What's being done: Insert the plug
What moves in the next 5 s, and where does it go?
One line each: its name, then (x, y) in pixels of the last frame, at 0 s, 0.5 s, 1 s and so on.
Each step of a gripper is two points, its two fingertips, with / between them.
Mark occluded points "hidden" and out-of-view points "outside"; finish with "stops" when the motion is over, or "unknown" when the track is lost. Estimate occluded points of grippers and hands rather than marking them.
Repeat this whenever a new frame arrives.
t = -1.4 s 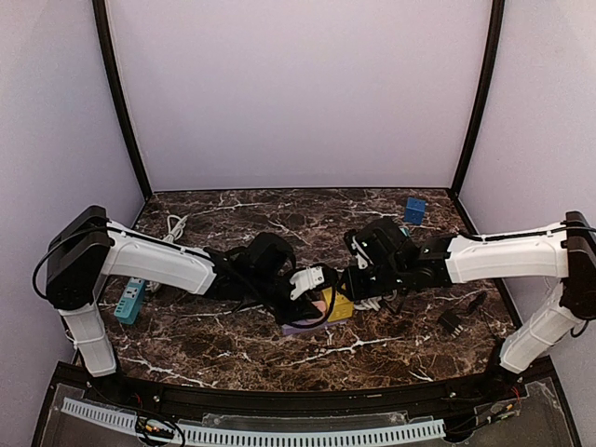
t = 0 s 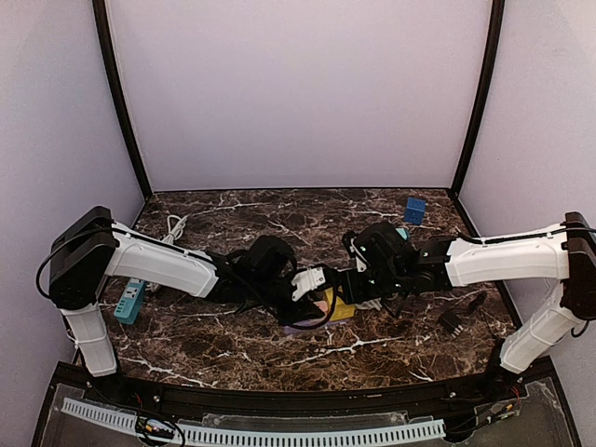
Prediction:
robot's left gripper: (319, 309)/(321, 318) (316, 306)/(319, 327) (303, 290)/(305, 320) (237, 265)/(254, 287) (165, 266)/(188, 266) (146, 274)/(166, 266) (148, 274)/(166, 266) (150, 275)/(168, 267) stops
robot's right gripper: (333, 293)/(347, 290) (333, 294)/(348, 291) (339, 291)/(359, 284) (396, 239)/(419, 237) (404, 231)/(437, 235) (412, 245)/(441, 253) (410, 256)/(435, 266) (422, 252)/(453, 255) (385, 244)/(419, 241) (244, 250)/(265, 230) (240, 292)/(254, 269)

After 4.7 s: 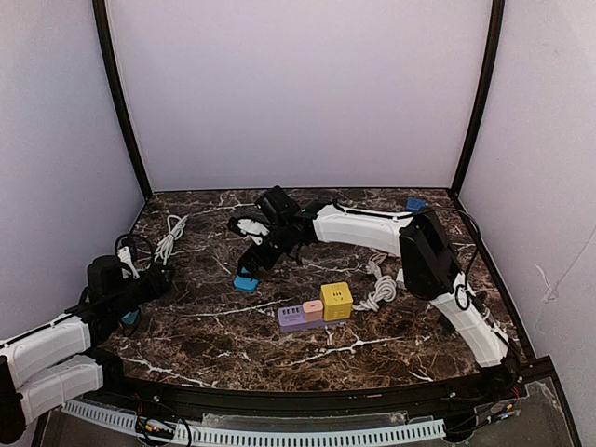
blue plug adapter: (247, 279) (247, 279) (251, 265) (240, 232) (235, 216) (240, 234) (259, 257) (277, 267) (278, 264) (277, 263) (271, 268)
robot's left gripper: (153, 276)/(171, 269) (154, 276)/(172, 269) (161, 272)/(177, 266) (206, 225)/(214, 227) (222, 226)/(223, 226) (225, 234)/(226, 236) (257, 259)/(256, 265) (271, 266)/(270, 272) (271, 262)/(271, 268) (269, 263)/(269, 269) (262, 268)/(262, 274)
robot's right gripper: (239, 273)/(256, 252) (240, 292)/(252, 271) (250, 289)/(260, 271) (217, 231)/(238, 209) (215, 235)/(237, 211) (229, 255)/(254, 212) (268, 287)/(274, 253) (277, 285)/(280, 269) (280, 281)/(280, 277) (333, 288)/(337, 252) (348, 311)/(346, 279)

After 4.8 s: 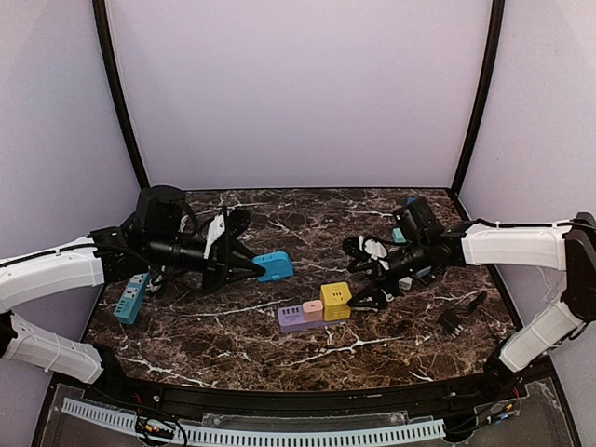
blue plug adapter: (272, 266) (269, 271) (269, 275) (269, 279) (269, 284) (269, 286) (270, 289) (285, 288) stops
yellow cube socket: (336, 301) (336, 301) (319, 306) (301, 312) (291, 316) stops
purple power strip: (313, 316) (313, 316) (296, 320) (279, 325) (268, 328) stops
pink charger plug: (313, 310) (313, 310) (295, 315) (277, 320) (265, 323) stops
coiled white power cord: (378, 294) (378, 294) (365, 303) (351, 311) (343, 317) stops
robot's left gripper: (264, 265)/(264, 270) (260, 269)/(260, 275) (260, 270)/(260, 276) (262, 271)/(261, 277) (260, 284)/(260, 290) (262, 291)/(261, 297) (261, 289)/(261, 295) (266, 274)/(268, 305) (282, 287)/(284, 307) (283, 293)/(283, 297) (283, 292)/(283, 297)
robot's right gripper: (348, 305)/(348, 272) (339, 316)/(337, 289) (308, 325)/(307, 305) (292, 336)/(293, 299) (309, 297)/(311, 252) (282, 300)/(279, 266) (275, 297)/(275, 285) (297, 294)/(297, 289) (298, 298)/(297, 293) stops

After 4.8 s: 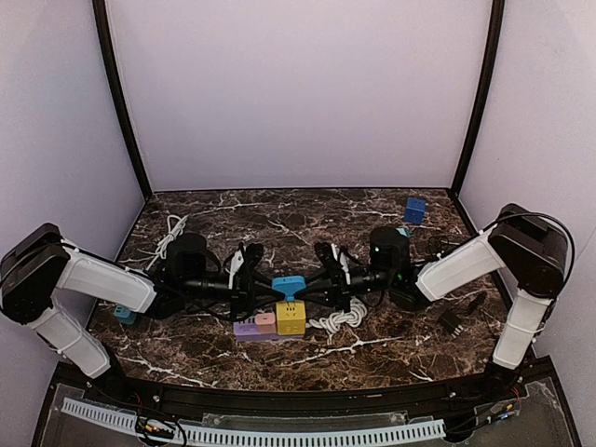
blue plug adapter: (289, 287) (289, 291) (289, 292) (291, 295) (293, 299) (293, 299) (293, 300) (294, 302) (295, 305) stops
yellow cube socket: (291, 316) (291, 316) (291, 316) (292, 318) (294, 321) (294, 322) (294, 322) (294, 323) (295, 325) stops
robot's left gripper: (283, 291)/(283, 295) (282, 295)/(283, 299) (283, 296)/(283, 300) (283, 298)/(284, 302) (287, 302)/(287, 307) (287, 304)/(287, 309) (286, 298)/(286, 319) (286, 306)/(285, 338) (289, 313)/(289, 336) stops
robot's right gripper: (294, 296)/(293, 292) (293, 300)/(292, 295) (293, 301)/(293, 297) (293, 302)/(293, 297) (294, 320)/(291, 301) (292, 313)/(290, 298) (291, 310)/(290, 306) (291, 313)/(290, 308) (293, 315)/(293, 310) stops

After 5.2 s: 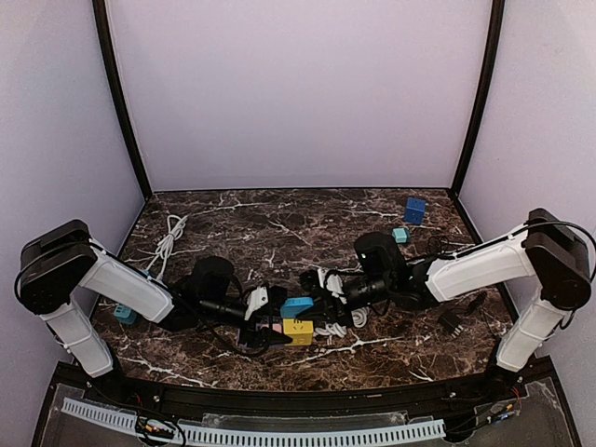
blue plug adapter: (297, 307) (299, 308) (302, 310) (303, 310) (304, 309) (303, 310) (303, 310) (301, 313) (299, 310) (301, 287) (299, 283)
yellow cube socket: (298, 327) (299, 329) (302, 330) (302, 331) (303, 332) (303, 332) (303, 331) (302, 322) (302, 314) stops
purple power strip: (274, 338) (275, 338) (277, 338) (278, 339) (278, 340) (278, 340) (278, 340) (278, 332) (279, 324) stops
pink charger plug: (272, 332) (274, 333) (276, 333) (276, 335) (276, 337) (276, 337) (276, 337) (276, 328) (276, 320) stops
robot's left gripper: (290, 314)/(290, 338) (291, 314)/(291, 338) (290, 307)/(290, 337) (294, 304)/(293, 315) (296, 307)/(295, 312) (295, 307)/(295, 313) (294, 308)/(294, 314) (294, 308)/(294, 314) (290, 311)/(290, 316) (293, 283)/(293, 288) (291, 281)/(290, 286)
robot's right gripper: (296, 319)/(295, 314) (298, 319)/(297, 314) (301, 319)/(300, 314) (301, 319)/(300, 314) (308, 336)/(308, 316) (307, 350)/(308, 311) (304, 342)/(304, 317) (304, 340)/(304, 317) (303, 325)/(305, 302) (303, 325)/(305, 291) (295, 306)/(296, 274)

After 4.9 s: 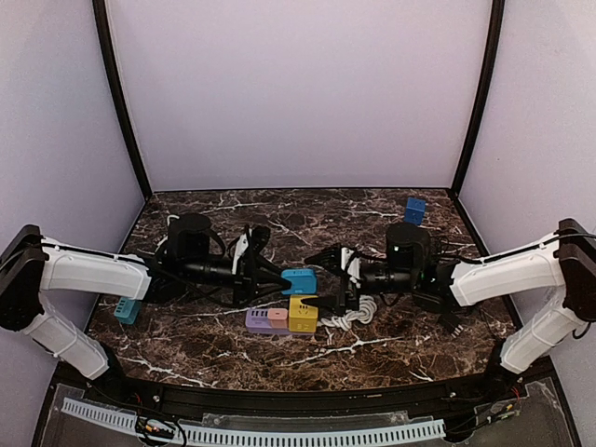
robot's right gripper: (301, 302)/(304, 264) (290, 304)/(292, 283) (298, 317)/(299, 298) (307, 333)/(308, 312) (295, 306)/(298, 281) (292, 299)/(293, 290) (293, 302)/(294, 291) (304, 294)/(306, 275) (305, 290)/(305, 285) (308, 289)/(308, 285) (300, 286)/(301, 281)

